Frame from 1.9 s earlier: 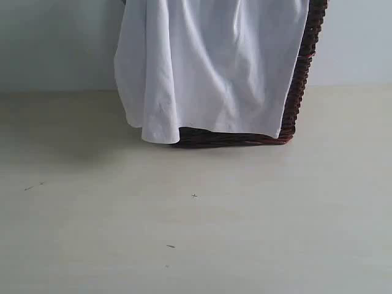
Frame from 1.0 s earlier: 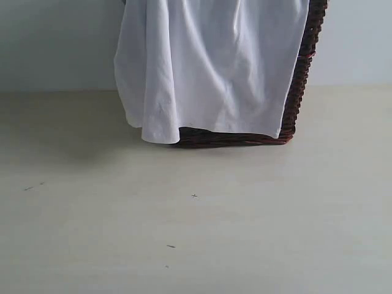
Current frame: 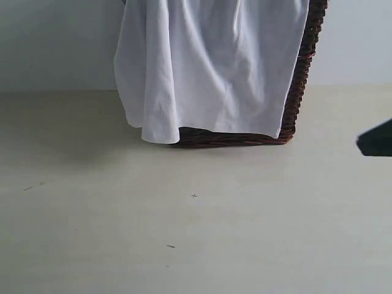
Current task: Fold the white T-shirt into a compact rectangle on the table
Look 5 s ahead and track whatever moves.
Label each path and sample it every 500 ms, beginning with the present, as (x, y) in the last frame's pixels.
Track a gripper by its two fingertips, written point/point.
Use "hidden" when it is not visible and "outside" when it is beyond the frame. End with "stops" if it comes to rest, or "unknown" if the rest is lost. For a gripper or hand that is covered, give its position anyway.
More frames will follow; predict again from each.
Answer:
white T-shirt: (208, 64) (208, 64) (208, 64) (208, 64) (208, 64) (208, 64) (208, 64) (208, 64) (207, 64) (203, 61) (203, 58)
robot's right gripper: (374, 140)/(374, 139) (297, 102)/(313, 96) (269, 95)/(285, 87) (275, 110)/(280, 106) (265, 100)/(265, 100) (275, 117)/(285, 107) (268, 113)/(284, 105) (268, 105)/(269, 105) (267, 76)/(267, 75) outside outside

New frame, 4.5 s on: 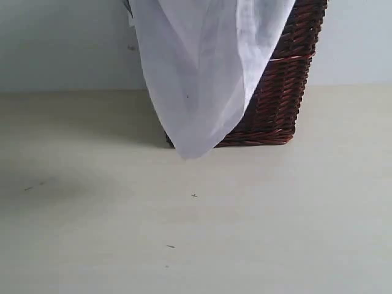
white T-shirt: (203, 61) (203, 58) (202, 54) (202, 52) (346, 156) (285, 137) (267, 133) (259, 130) (159, 141) (91, 149) (86, 179)
brown wicker basket: (233, 66) (237, 71) (241, 77) (244, 80) stops

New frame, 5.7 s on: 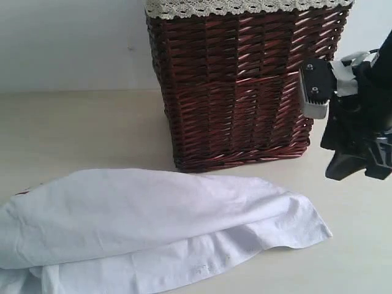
white T-shirt: (141, 227) (141, 227) (141, 227) (141, 225) (144, 224) (167, 236) (201, 234) (248, 237) (288, 242) (288, 242) (294, 235)
robot's right gripper: (336, 167)/(328, 141) (165, 204)/(155, 163) outside/(127, 261) outside/(160, 267) (175, 262)/(175, 261) (232, 276)/(231, 274) (278, 224)/(276, 222) outside outside (369, 217)/(369, 182) (384, 216)/outside

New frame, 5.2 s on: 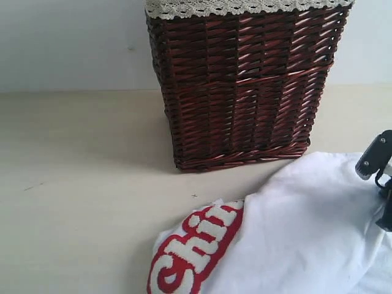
white T-shirt: (297, 233) (301, 231) (303, 230) (303, 230) (295, 224) (282, 214) (282, 214) (282, 214) (281, 214) (299, 223) (323, 227)
robot's right gripper: (385, 192)/(391, 184) (380, 136)/outside outside outside outside (351, 157)/(354, 147) (391, 239)/(372, 202) (373, 235)/(367, 203) (333, 212)/(340, 193) (352, 165)/(352, 161) outside

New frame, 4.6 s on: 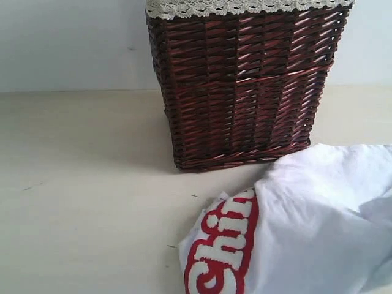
white T-shirt: (303, 225) (328, 228) (328, 228) (328, 228) (328, 228) (328, 228) (328, 228) (328, 228) (328, 228) (328, 228) (330, 233)

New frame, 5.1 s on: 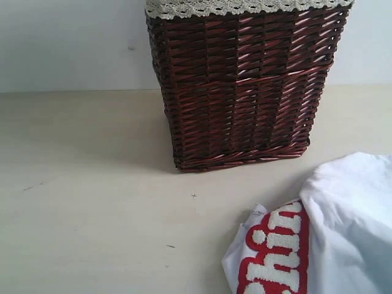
white T-shirt: (331, 234) (327, 232) (324, 230) (320, 228) (311, 227) (309, 227) (309, 227) (309, 227) (309, 227) (309, 227) (322, 225)
brown wicker basket: (244, 80) (244, 80) (244, 80) (244, 80) (244, 80) (243, 78) (241, 76) (238, 74) (233, 72) stops
robot's right gripper: outside outside outside (314, 196)/(314, 195) (299, 189)/(304, 179) (287, 105)/(289, 103) (222, 128)/(222, 128) (216, 113)/(217, 113) (199, 84)/(199, 84) (242, 219)/(231, 200) (260, 227)/(257, 222)

